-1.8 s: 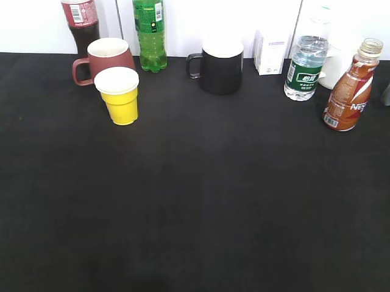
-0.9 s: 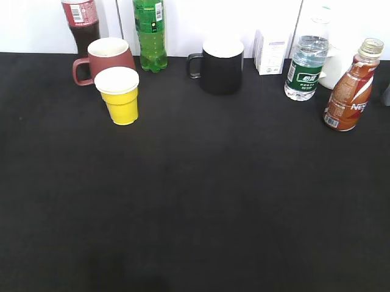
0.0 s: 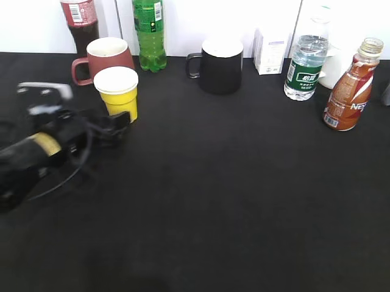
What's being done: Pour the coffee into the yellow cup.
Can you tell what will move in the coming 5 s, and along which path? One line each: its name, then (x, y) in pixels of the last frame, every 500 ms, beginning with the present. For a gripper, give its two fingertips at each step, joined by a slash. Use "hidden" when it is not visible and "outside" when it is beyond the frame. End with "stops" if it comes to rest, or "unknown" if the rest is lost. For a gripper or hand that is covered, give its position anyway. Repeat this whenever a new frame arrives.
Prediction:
yellow paper cup: (119, 96) (126, 95) (189, 109) (219, 118) (219, 119) (218, 116) (220, 116) (244, 119) (278, 131) (281, 131) (282, 130)
brown Nescafe coffee bottle: (352, 88) (352, 88) (352, 88) (352, 88) (352, 88) (352, 88) (355, 81) (337, 45) (332, 58) (331, 62) (331, 64)
robot's left gripper: (98, 115)/(127, 118) (131, 105)/(149, 108) (212, 101)/(227, 115) (227, 132)/(241, 151) (229, 127)/(243, 145) (228, 125)/(242, 143) (229, 124)/(243, 142) (253, 132)/(268, 152) (283, 140)/(299, 163) stops
robot's right gripper: outside outside outside outside (382, 112)/outside (332, 113)/(368, 113) (330, 98)/(358, 98) (310, 69)/(336, 43) (314, 76)/(329, 37) (317, 76)/(326, 36) (319, 74)/(326, 35)

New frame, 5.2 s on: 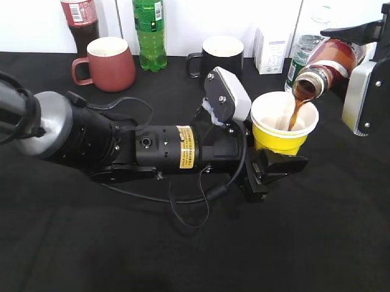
yellow paper cup: (282, 130) (282, 131) (280, 134) (279, 140) (279, 140) (279, 141) (259, 124) (165, 83) (143, 89) (140, 90) (140, 91)
brown Nescafe coffee bottle: (330, 65) (331, 64) (331, 64) (330, 65) (330, 67) (327, 64) (333, 49) (335, 48) stops
robot's left gripper: (284, 140)/(300, 163) (284, 141)/(299, 164) (282, 144)/(298, 167) (280, 150)/(295, 173) (280, 150)/(295, 174) (280, 151)/(295, 175) (260, 135)/(274, 156) (169, 93)/(183, 105) (146, 96)/(162, 104) (143, 98)/(164, 108) (121, 107)/(145, 115)
robot's right gripper: (320, 73)/(327, 34) (322, 71)/(328, 32) (322, 70)/(328, 32) (323, 70)/(328, 32) (323, 70)/(327, 32) (318, 73)/(326, 34) (301, 73)/(326, 53) stops

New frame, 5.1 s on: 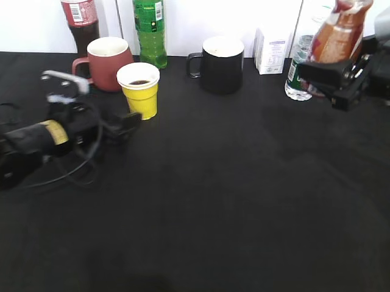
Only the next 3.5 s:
brown Nescafe coffee bottle: (337, 45) (335, 74) (335, 89) stops
robot's left gripper: (115, 111)/(139, 119) (82, 75)/(111, 87) (88, 77)/(115, 93) (51, 146)/(86, 150) outside outside stops
robot's right gripper: (303, 68)/(328, 50) (314, 85)/(341, 80) (310, 109)/(341, 105) (367, 129)/outside outside outside stops

